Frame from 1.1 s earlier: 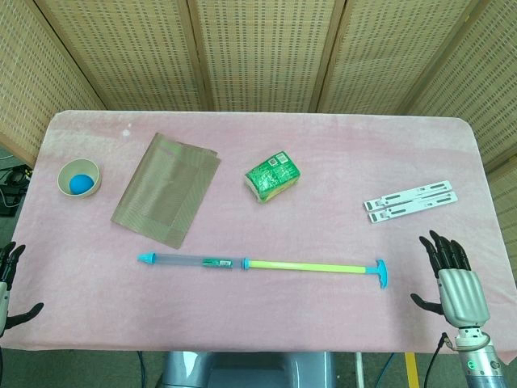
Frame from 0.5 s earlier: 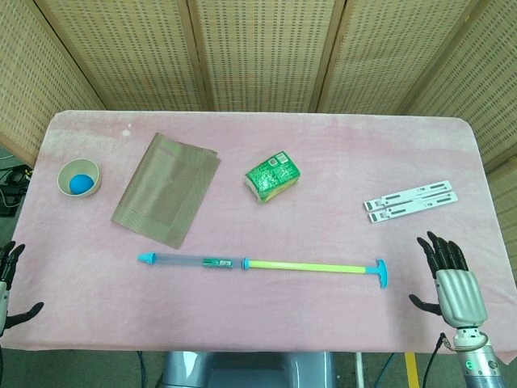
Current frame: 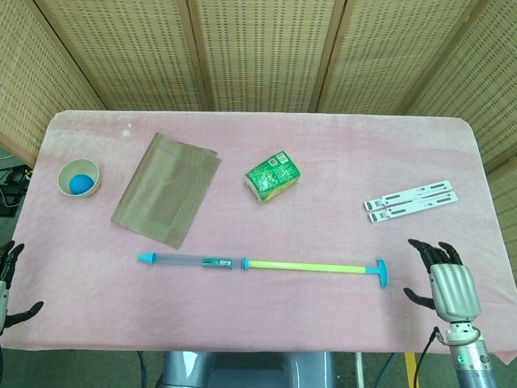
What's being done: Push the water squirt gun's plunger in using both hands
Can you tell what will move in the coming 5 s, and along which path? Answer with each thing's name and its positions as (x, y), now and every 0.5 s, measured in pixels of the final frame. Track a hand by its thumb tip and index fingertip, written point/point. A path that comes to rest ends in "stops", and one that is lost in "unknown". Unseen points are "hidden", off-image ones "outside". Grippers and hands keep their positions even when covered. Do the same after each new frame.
blue and green water squirt gun: (258, 264) (258, 264) (258, 264) (258, 264) (258, 265) (250, 260) (245, 244) (245, 228) (243, 225) (242, 219) (242, 214)
left robot hand: (43, 302)/(23, 244) (43, 302)/(23, 243) (44, 302)/(24, 243) (44, 302)/(26, 243) (45, 302)/(27, 244) (48, 298)/(30, 240) (60, 276)/(48, 227) (79, 247)/(74, 210) (104, 237)/(104, 204) (128, 234)/(130, 205) (130, 231)/(132, 208)
right robot hand: (404, 289)/(408, 240) (381, 271)/(382, 256) (376, 276)/(375, 264) (374, 279)/(373, 268) (372, 279)/(372, 269) (366, 270)/(366, 261) (364, 250)/(364, 242) (366, 231)/(366, 222) (363, 227)/(363, 218) (363, 224)/(362, 215) (364, 221)/(364, 213)

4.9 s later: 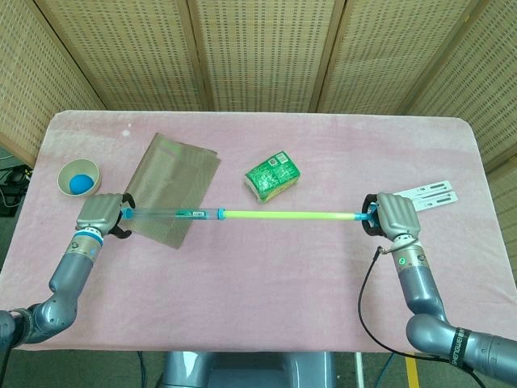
blue and green water squirt gun: (242, 214) (243, 214) (244, 215) (246, 217) (248, 221) (252, 225) (254, 229) (246, 241) (260, 245) (255, 230) (255, 230)
left robot hand: (131, 232)/(133, 208) (127, 227)/(129, 207) (125, 221)/(128, 209) (129, 220)/(132, 207) (139, 221)/(142, 209) (161, 225)/(165, 212) (176, 227)/(180, 214) (182, 228)/(187, 220) (170, 245)/(179, 205) (145, 253)/(152, 200) (89, 267)/(82, 210)
right robot hand: (364, 221)/(364, 213) (366, 221)/(365, 213) (367, 222)/(367, 213) (363, 225)/(363, 216) (355, 228)/(355, 219) (341, 232)/(341, 224) (326, 238)/(326, 229) (317, 242)/(317, 233) (330, 253)/(326, 227) (356, 270)/(350, 225) (381, 276)/(378, 222)

